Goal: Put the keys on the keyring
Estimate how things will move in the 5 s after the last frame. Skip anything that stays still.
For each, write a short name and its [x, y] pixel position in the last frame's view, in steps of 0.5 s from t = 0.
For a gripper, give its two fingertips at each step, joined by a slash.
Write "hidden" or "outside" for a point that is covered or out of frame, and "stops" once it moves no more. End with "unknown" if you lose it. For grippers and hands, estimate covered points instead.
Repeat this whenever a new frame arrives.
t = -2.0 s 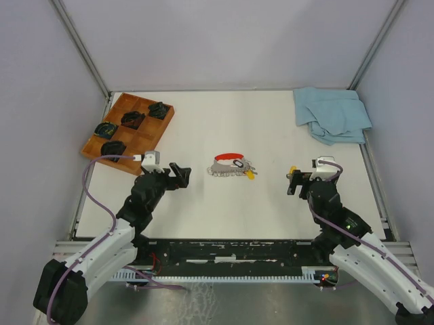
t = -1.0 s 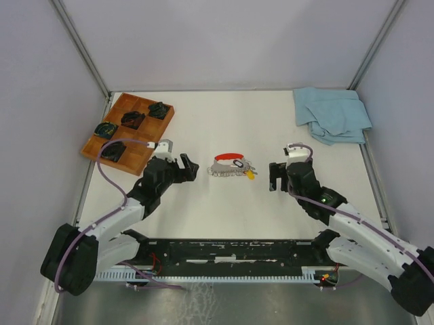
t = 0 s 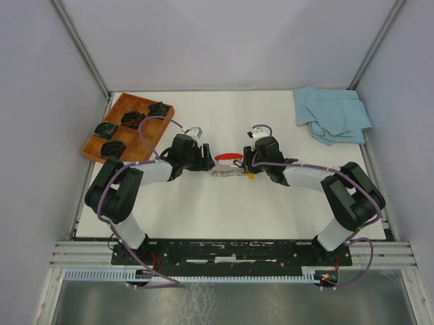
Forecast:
red-handled keyring holder with keys: [230, 166] [228, 166] [226, 168] [226, 171] [228, 173] [231, 177] [232, 180] [232, 180] [234, 178] [236, 176] [236, 174]
robot's left gripper: [202, 164]/[214, 165] [204, 166]/[216, 167] [195, 172]/[207, 171] [199, 169]/[211, 169] [212, 172]/[222, 177] [216, 172]/[225, 184] [224, 179]/[230, 193] [228, 180]/[233, 189] [228, 180]/[230, 183] stops
robot's right gripper: [243, 164]/[251, 163] [243, 165]/[243, 165] [235, 170]/[235, 170] [233, 169]/[233, 169] [234, 172]/[234, 172] [236, 171]/[236, 171] [236, 171]/[236, 171] [236, 171]/[236, 171] [239, 165]/[239, 165] [244, 160]/[244, 160] [255, 160]/[261, 159]

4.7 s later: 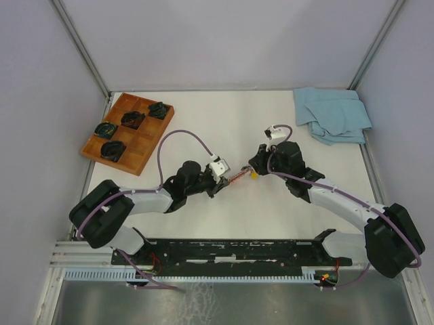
red-handled keyring holder with keys: [237, 176] [235, 173] [233, 172] stops
robot's right gripper: [250, 160]/[251, 160] [253, 164]/[261, 162] [243, 170]/[250, 167] [236, 167]/[241, 165] [234, 168]/[239, 165] [241, 161]/[247, 159] [241, 166]/[246, 162] [235, 172]/[240, 168] [239, 164]/[243, 162] [236, 169]/[240, 165] [240, 162]/[244, 160]

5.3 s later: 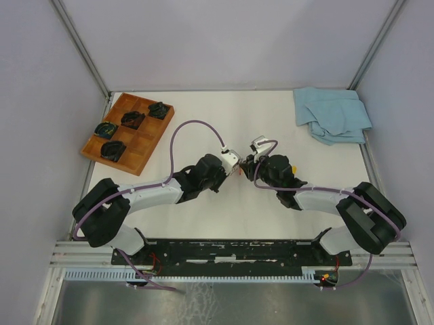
red-handled keyring holder with keys: [231, 170] [231, 170] [231, 170] [231, 170] [231, 170] [231, 170] [231, 170] [232, 171] [230, 180] [228, 183] [231, 177]
robot's left gripper: [222, 178]/[223, 179] [222, 178]/[223, 179] [222, 178]/[223, 179] [222, 178]/[223, 179] [222, 179]/[223, 179] [222, 179]/[223, 179] [222, 179]/[223, 179] [222, 180]/[223, 181] [224, 189]/[226, 191] [213, 175]/[223, 184] [213, 164]/[224, 176]
robot's right gripper: [241, 163]/[244, 161] [244, 164]/[246, 163] [242, 166]/[247, 162] [243, 165]/[247, 161] [240, 165]/[243, 162] [241, 164]/[242, 163] [242, 164]/[242, 164] [241, 163]/[241, 163] [237, 164]/[237, 164] [235, 165]/[235, 165] [230, 165]/[230, 165]

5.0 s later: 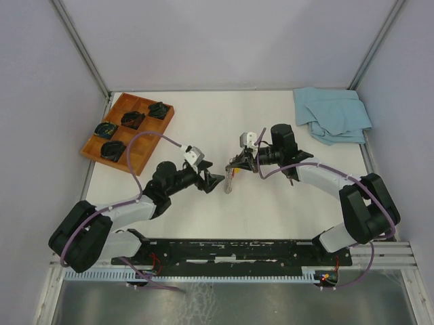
red-handled keyring holder with keys: [231, 176] [230, 177] [229, 177] [229, 178] [232, 179] [236, 180] [238, 181] [238, 181] [237, 181] [237, 182] [235, 185]
robot's left gripper: [213, 164]/[224, 176] [221, 166]/[225, 173] [226, 169]/[227, 174] [228, 170]/[228, 170] [227, 166]/[227, 166] [227, 172]/[227, 172] [225, 175]/[225, 175] [225, 175]/[225, 175] [224, 174]/[224, 174] [225, 175]/[225, 175] [222, 173]/[223, 175]
robot's right gripper: [230, 165]/[230, 165] [229, 168]/[229, 168] [228, 170]/[228, 170] [228, 170]/[228, 170] [238, 174]/[238, 166] [236, 174]/[237, 168] [232, 175]/[232, 169] [228, 176]/[228, 172] [226, 174]/[226, 171] stops

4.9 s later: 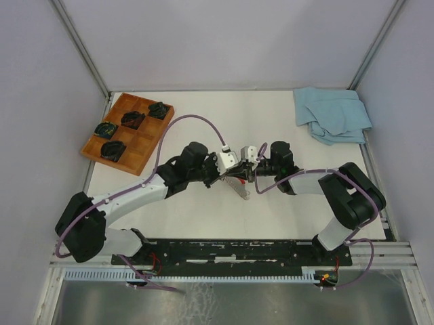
red-handled keyring holder with keys: [237, 185] [225, 182] stops
robot's left gripper: [224, 173]/[224, 175] [214, 170]/[217, 174] [218, 167]/[220, 171] [221, 171]/[222, 174] stops

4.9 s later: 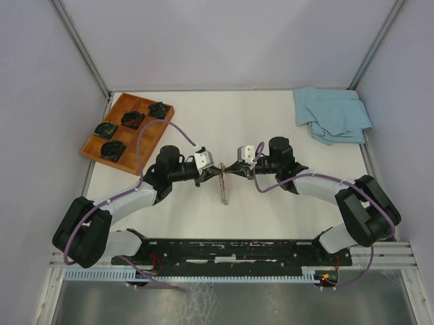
robot's right gripper: [224, 171]/[224, 171] [225, 172]/[225, 172] [224, 171]/[224, 171] [224, 172]/[224, 172] [224, 173]/[224, 173] [224, 173]/[224, 173] [224, 173]/[224, 173] [224, 173]/[224, 173] [224, 173]/[224, 173] [229, 173]/[230, 160] [252, 162]/[269, 152]

